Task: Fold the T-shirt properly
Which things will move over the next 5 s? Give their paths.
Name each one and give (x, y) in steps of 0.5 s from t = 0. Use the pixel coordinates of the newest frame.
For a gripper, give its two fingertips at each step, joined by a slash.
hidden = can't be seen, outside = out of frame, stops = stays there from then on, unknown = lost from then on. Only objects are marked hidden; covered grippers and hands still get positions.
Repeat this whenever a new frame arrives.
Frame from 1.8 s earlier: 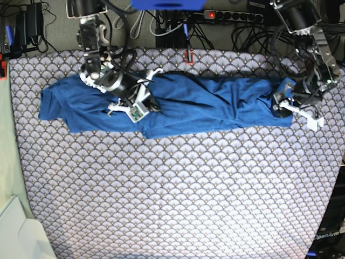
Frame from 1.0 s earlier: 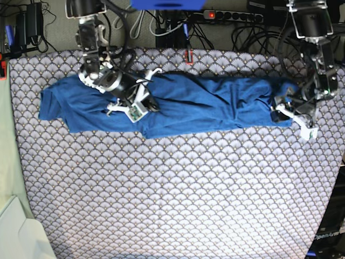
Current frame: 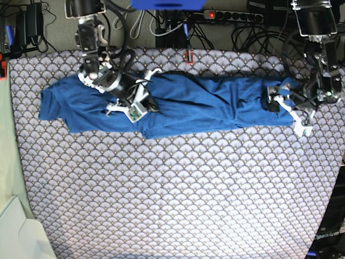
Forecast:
blue T-shirt: (164, 104) (164, 104) (164, 104) (163, 104) (161, 104) (160, 104) (160, 104) (155, 104) (144, 104) (140, 105) (137, 105)
robot's left gripper: (288, 99)/(263, 99) (295, 91)/(270, 91) (288, 95)/(262, 94) (274, 98)/(265, 98) (261, 98)/(257, 98) (262, 99)/(259, 99) (275, 111)/(271, 111) (242, 105)/(238, 105) (200, 116)/(196, 115) (178, 116)/(174, 114) (180, 116)/(175, 114)
robot's right gripper: (156, 107)/(155, 108) (156, 107)/(155, 108) (156, 107)/(155, 108) (156, 107)/(155, 108) (156, 107)/(155, 108) (156, 107)/(155, 108) (156, 107)/(155, 107) (156, 107)/(155, 107) (156, 107)/(155, 107) (155, 107)/(155, 108) (137, 119)/(136, 120)

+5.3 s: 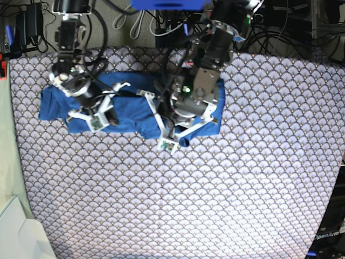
robot's left gripper: (170, 114)/(165, 113) (159, 104)/(155, 102) (156, 114)/(152, 112) (157, 115)/(149, 111) (140, 110)/(132, 107) (157, 118)/(135, 110) (145, 123)/(132, 120) (226, 131)/(226, 131) (216, 126)/(215, 127) (219, 126)/(219, 127) (214, 131)/(214, 131)
robot's right gripper: (118, 123)/(117, 123) (113, 123)/(112, 123) (113, 123)/(112, 123) (114, 123)/(113, 123) (114, 123)/(113, 123) (113, 123)/(112, 123) (85, 137)/(84, 137) (161, 133)/(160, 134) (170, 107)/(169, 107) (107, 125)/(106, 126) (86, 117)/(71, 120)

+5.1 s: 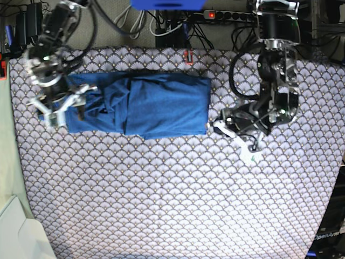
blue T-shirt: (129, 105) (129, 105) (129, 105) (130, 105) (131, 105) (132, 105) (134, 105) (136, 105) (142, 105) (154, 106) (164, 106)
robot's left gripper: (216, 127)/(215, 127) (215, 120)/(214, 120) (229, 119)/(228, 119) (249, 122)/(248, 122) (249, 122)/(249, 122) (252, 120)/(251, 121) (299, 113)/(298, 113) (319, 97)/(319, 98) (320, 90)/(320, 91) stops
robot's right gripper: (80, 119)/(59, 124) (45, 115)/(23, 116) (62, 106)/(42, 107) (66, 106)/(46, 106) (68, 107)/(48, 106) (64, 108)/(63, 108) (63, 111)/(61, 111) (75, 113)/(73, 113) (87, 125)/(85, 125) (121, 129)/(119, 130) (171, 119)/(169, 120)

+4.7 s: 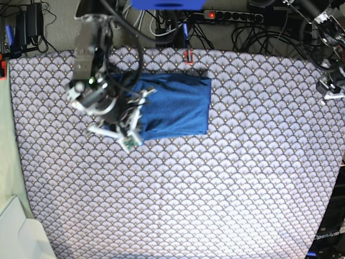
blue T-shirt: (159, 106) (166, 106) (168, 106) (171, 106) (170, 106) (170, 105) (170, 105) (173, 105) stops
robot's left gripper: (320, 91)/(320, 92) (320, 91)/(320, 91) (320, 90)/(320, 90) (320, 86)/(319, 87) (319, 86)/(319, 87) (320, 86)/(319, 86) (319, 86)/(319, 87) (319, 85)/(319, 85) (312, 82)/(311, 82) (302, 78)/(302, 79) (289, 78)/(279, 92)
robot's right gripper: (142, 125)/(140, 126) (179, 111)/(178, 113) (196, 112)/(195, 114) (202, 117)/(201, 119) (214, 109)/(200, 123) (185, 133)/(175, 140) (183, 111)/(182, 111) (229, 97)/(228, 98) (183, 122)/(183, 123) (156, 119)/(149, 124) (139, 127)/(129, 133)

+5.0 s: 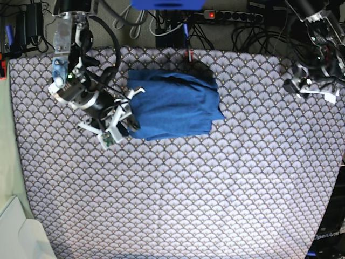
blue T-shirt: (173, 105) (173, 105) (173, 105) (173, 105) (171, 105) (170, 105) (169, 105) (169, 105) (165, 112) (161, 119) (155, 129)
robot's left gripper: (289, 78)/(279, 92) (244, 111)/(236, 123) (218, 112)/(206, 123) (218, 105)/(200, 112) (212, 103)/(192, 109) (199, 100)/(179, 104) (193, 96)/(182, 99) (190, 100)/(186, 101) (185, 118)/(180, 117) (181, 134)/(178, 129) (160, 153)/(160, 147)
robot's right gripper: (139, 127)/(129, 133) (142, 118)/(133, 123) (140, 118)/(131, 124) (137, 119)/(128, 125) (137, 121)/(128, 127) (137, 121)/(127, 127) (137, 121)/(127, 127) (137, 120)/(127, 126) (103, 130)/(93, 134) (77, 132)/(67, 135) (57, 128)/(47, 129)

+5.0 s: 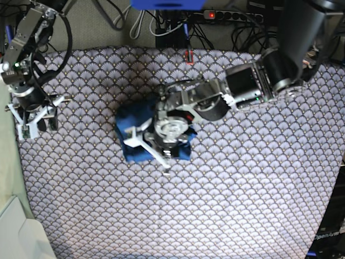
blue T-shirt: (155, 129) (150, 128) (148, 127) (147, 136) stops
robot's left gripper: (160, 153)/(160, 147) (151, 150)/(152, 145) (146, 156)/(148, 145) (147, 168)/(152, 149) (145, 185)/(146, 164) (146, 184)/(147, 163) (152, 187)/(150, 165) (150, 179)/(146, 157) (160, 201)/(151, 179) (256, 209)/(249, 204) (308, 96)/(307, 95)
robot's right gripper: (57, 128)/(47, 129) (56, 126)/(47, 127) (57, 130)/(47, 131) (62, 130)/(52, 132) (61, 131)/(52, 132) (62, 129)/(52, 131) (62, 129)/(52, 130) (62, 129)/(52, 130) (64, 128)/(54, 130) (57, 121)/(51, 122) (41, 96)/(40, 96)

